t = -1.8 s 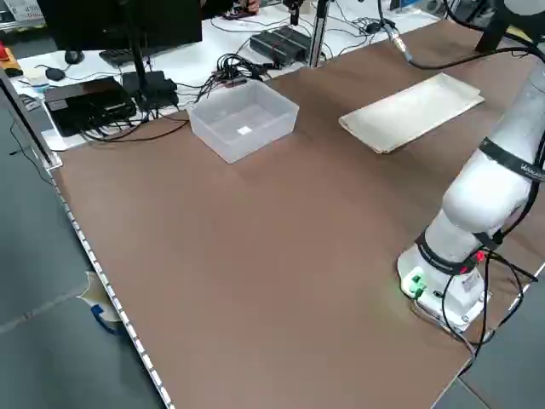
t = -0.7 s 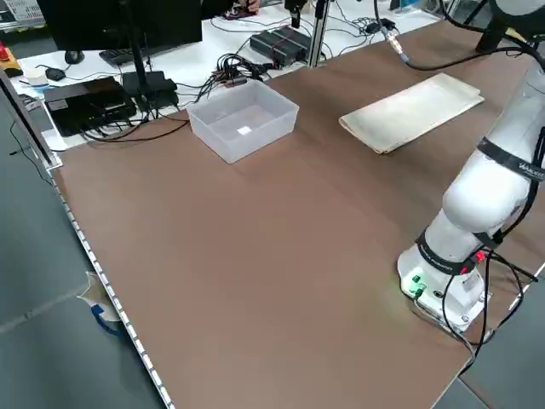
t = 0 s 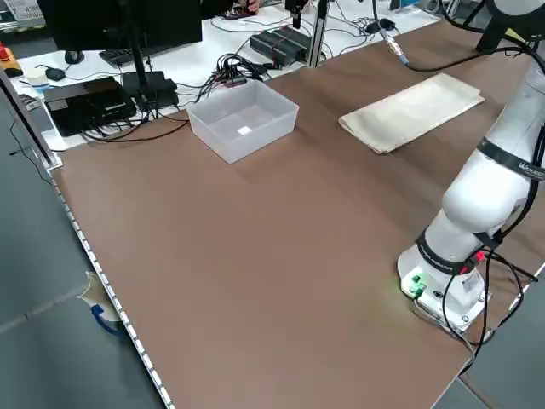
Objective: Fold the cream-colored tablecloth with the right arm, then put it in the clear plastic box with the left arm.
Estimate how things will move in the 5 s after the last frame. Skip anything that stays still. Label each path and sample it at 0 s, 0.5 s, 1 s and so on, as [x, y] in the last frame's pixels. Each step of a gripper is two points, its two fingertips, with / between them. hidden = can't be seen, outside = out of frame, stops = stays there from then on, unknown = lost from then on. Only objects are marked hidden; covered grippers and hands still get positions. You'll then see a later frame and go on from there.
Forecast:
right gripper: outside outside [466, 29]/[478, 30] [461, 45]/[473, 46] [456, 58]/[468, 59] [453, 67]/[464, 68] [450, 76]/[461, 77] [450, 80]/[461, 80] [450, 84]/[461, 83] stops

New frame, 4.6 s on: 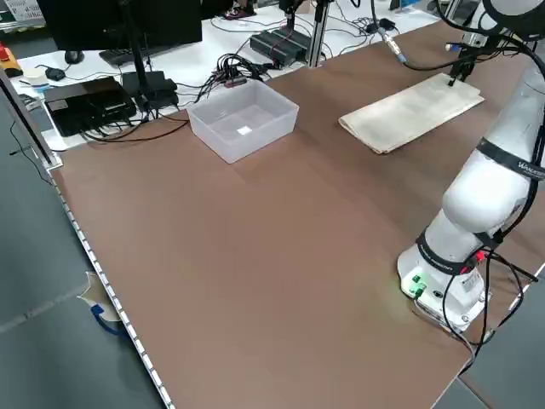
cream-colored tablecloth: [411, 112] [411, 112] [411, 112] [411, 112] [411, 112] [411, 112] [411, 112] [410, 112] [412, 110] [420, 103] [428, 96]
right gripper: [450, 86]/[462, 84] [450, 87]/[459, 85] [450, 89]/[457, 86] [450, 90]/[455, 87] [450, 90]/[453, 88] [449, 90]/[452, 89] [449, 89]/[451, 89] [447, 88]/[450, 87] [449, 81]/[451, 80] [455, 67]/[458, 67] [462, 54]/[464, 53]

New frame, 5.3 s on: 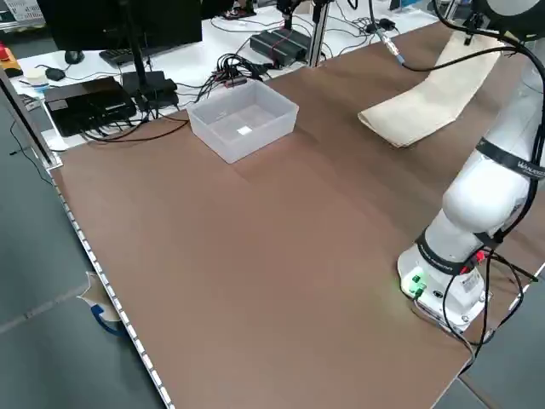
cream-colored tablecloth: [433, 92] [434, 90] [435, 88] [434, 88] [432, 88] [430, 88] [428, 88] [425, 92] [423, 95] stops
right gripper: [466, 45]/[468, 44] [468, 39]/[470, 38] [470, 32]/[472, 31] [468, 33]/[471, 33] [463, 35]/[466, 34] [458, 36]/[461, 35] [453, 38]/[455, 37] [447, 46]/[450, 46] [441, 55]/[444, 54] [437, 55]/[440, 55] [434, 56]/[436, 55]

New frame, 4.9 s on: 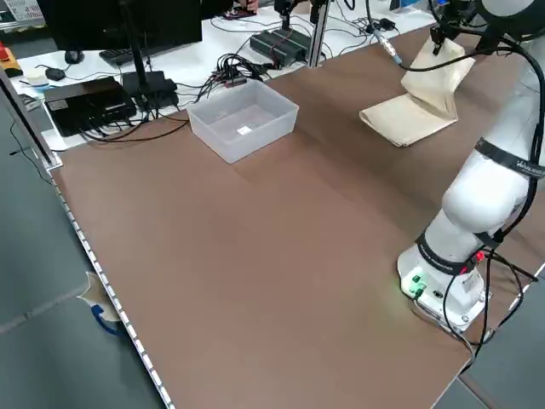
cream-colored tablecloth: [421, 94] [418, 97] [416, 101] [414, 105] [412, 107] [410, 110] [409, 112] [408, 117] stops
left gripper: [285, 31]/[313, 23] [285, 31]/[313, 24] [285, 32]/[313, 24] [285, 32]/[313, 25] [287, 25]/[315, 17] [288, 23]/[316, 15] [289, 25]/[317, 17] [289, 28]/[317, 21] [301, 37]/[330, 29] [330, 70]/[356, 59] [358, 103]/[380, 89]
right gripper: [434, 55]/[437, 54] [431, 61]/[433, 61] [427, 68]/[429, 67] [423, 75]/[426, 74] [421, 79]/[424, 78] [419, 80]/[422, 79] [417, 79]/[420, 78] [410, 69]/[428, 69] [411, 54]/[431, 53] outside outside

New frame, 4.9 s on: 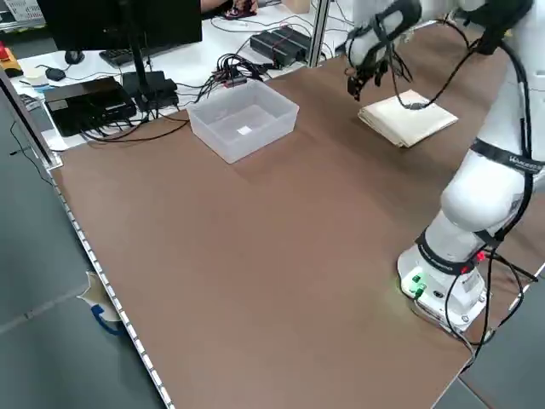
cream-colored tablecloth: [408, 118] [408, 118] [408, 118] [408, 117] [407, 117] [407, 117] [402, 116] [395, 115] [389, 114] [391, 114] [395, 114]
left gripper: [357, 101]/[379, 86] [361, 113]/[382, 99] [366, 125]/[385, 112] [369, 127]/[385, 116] [372, 125]/[383, 117] [374, 124]/[382, 119] [373, 117]/[379, 113] [371, 109]/[375, 106] [368, 101]/[372, 99] [375, 99]/[378, 97] [384, 99]/[387, 97]

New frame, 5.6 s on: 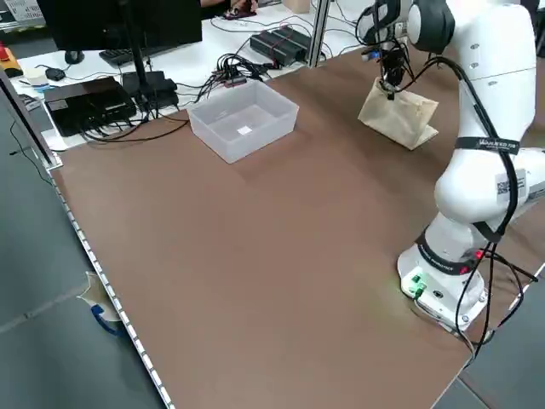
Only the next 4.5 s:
left gripper: [390, 101]/[393, 99] [391, 103]/[394, 101] [389, 101]/[396, 97] [382, 92]/[398, 84] [376, 97]/[395, 86] [369, 111]/[389, 99] [363, 124]/[382, 112] [364, 135]/[384, 120] [368, 133]/[385, 119] [372, 126]/[384, 117]

